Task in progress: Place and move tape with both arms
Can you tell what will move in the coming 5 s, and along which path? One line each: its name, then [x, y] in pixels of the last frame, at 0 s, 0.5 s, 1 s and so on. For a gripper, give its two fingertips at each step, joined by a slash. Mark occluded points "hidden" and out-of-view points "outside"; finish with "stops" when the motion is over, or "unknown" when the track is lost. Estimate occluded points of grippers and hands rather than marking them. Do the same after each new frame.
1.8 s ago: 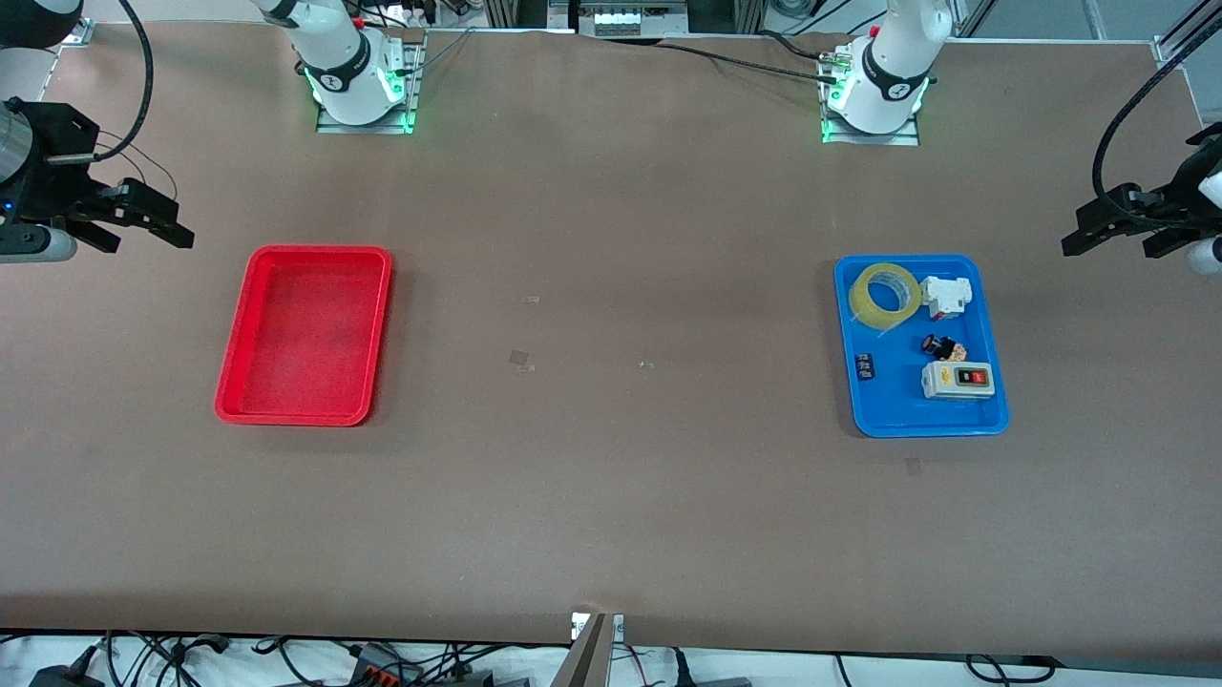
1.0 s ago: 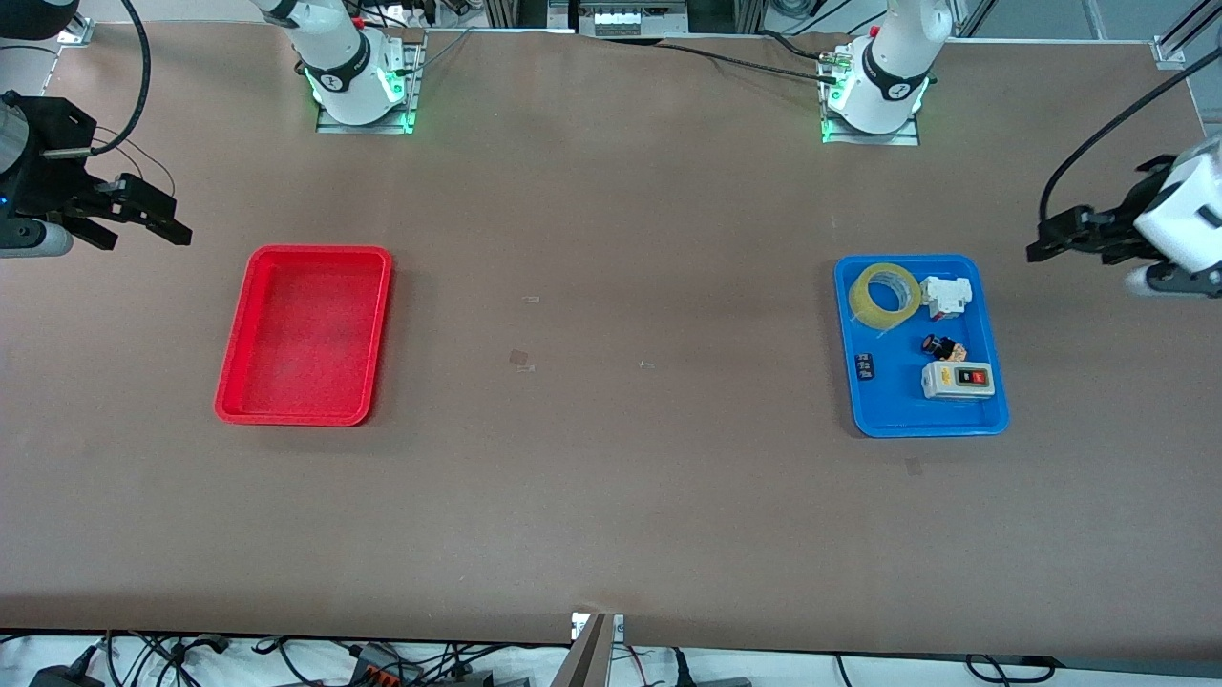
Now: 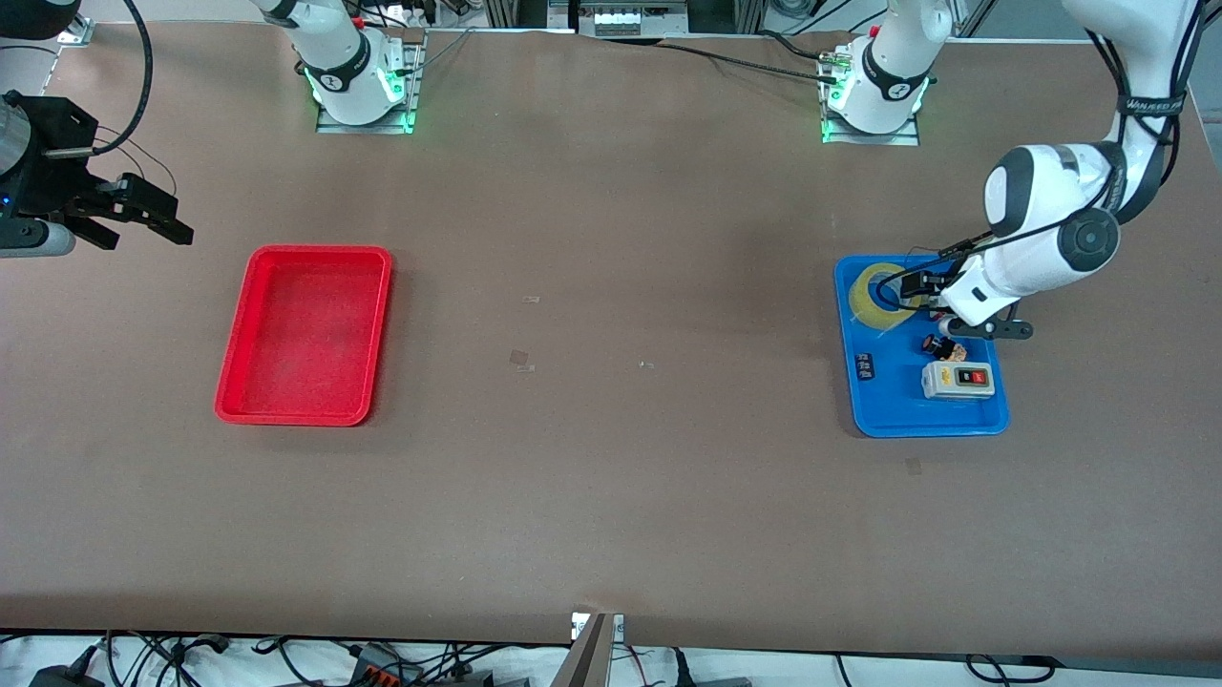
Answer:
yellow tape roll: [884, 296] [883, 292] [864, 289] [760, 302] [612, 319] [571, 317] stops
robot's left gripper: [915, 295]/[966, 297] [901, 294]/[927, 294] [934, 287]/[945, 287] [779, 288]/[790, 287] [620, 315]/[629, 311] [606, 328]/[642, 308] [807, 326]/[861, 298] [948, 268]/[1014, 253] [1076, 215]/[1155, 211] [1097, 259]/[1184, 256] [1065, 238]/[1148, 239]
robot's right gripper: [110, 238]/[181, 235] [110, 237]/[181, 235] [111, 237]/[182, 234] [111, 237]/[182, 234] [115, 234]/[185, 232] [120, 242]/[190, 240] [205, 276]/[267, 268] [384, 319]/[440, 299] [503, 323]/[555, 317] [531, 323]/[581, 321] [538, 323]/[572, 322]

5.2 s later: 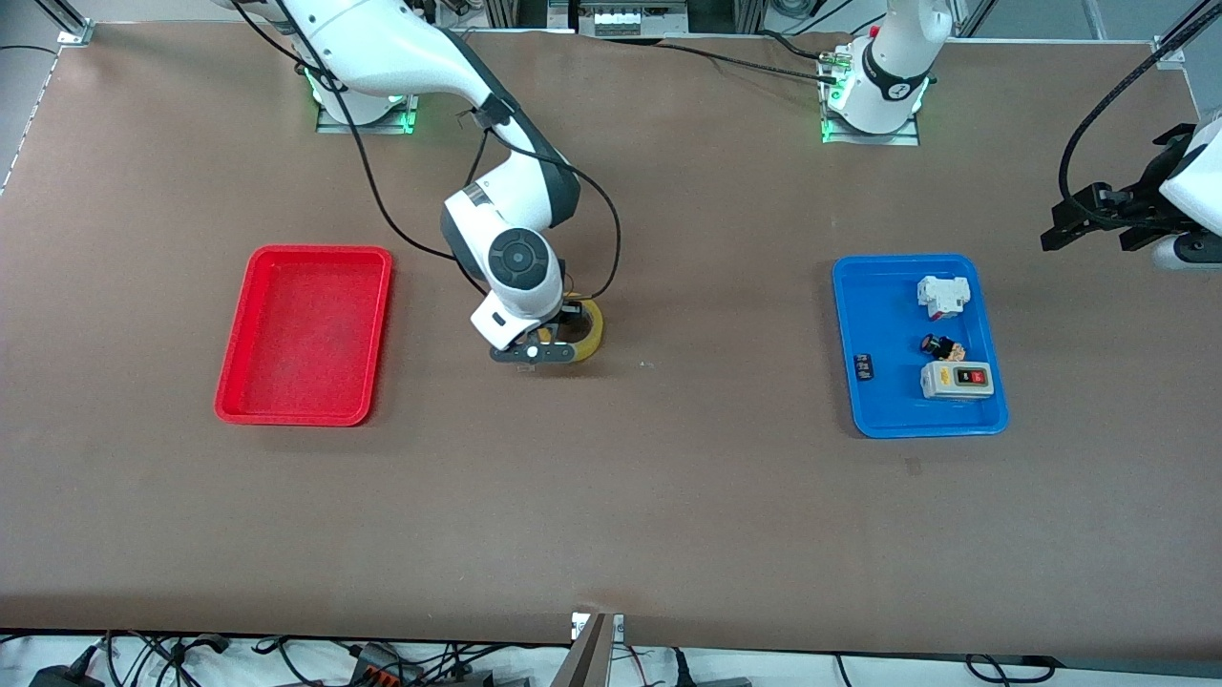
yellow tape roll: [569, 328] [443, 350] [327, 343] [302, 327] stops
robot's right gripper: [540, 325]/[552, 325] [411, 347]/[424, 349] [270, 341]/[281, 342] [273, 322]/[284, 324] [279, 322]/[290, 323] [253, 323]/[291, 326] [140, 290]/[205, 294] [100, 295]/[172, 297] [78, 317]/[153, 319] [102, 286]/[173, 288] [108, 258]/[178, 259]

